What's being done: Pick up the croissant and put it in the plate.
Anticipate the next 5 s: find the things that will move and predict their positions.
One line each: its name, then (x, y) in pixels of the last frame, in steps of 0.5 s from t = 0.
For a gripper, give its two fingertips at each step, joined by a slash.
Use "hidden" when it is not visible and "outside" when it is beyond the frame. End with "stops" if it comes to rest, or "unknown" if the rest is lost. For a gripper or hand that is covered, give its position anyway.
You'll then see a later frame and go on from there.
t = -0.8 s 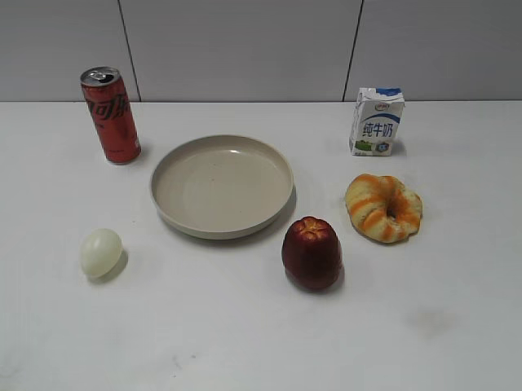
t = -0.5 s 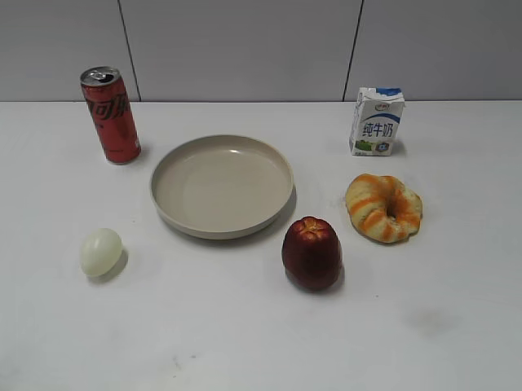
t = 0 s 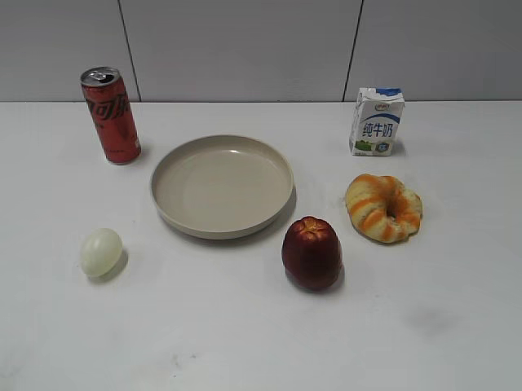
orange-striped ring croissant: (383, 208) (383, 208) (383, 208) (383, 208) (350, 194) (298, 172) (249, 153) (244, 177) (239, 198) stops
robot's right gripper: outside outside (424, 163)/(471, 160) (345, 194)/(384, 193) (362, 201)/(367, 201) (324, 139)/(329, 138) (229, 153)/(234, 151) (207, 183)/(242, 168) (251, 83)/(293, 68) (490, 132)/outside outside

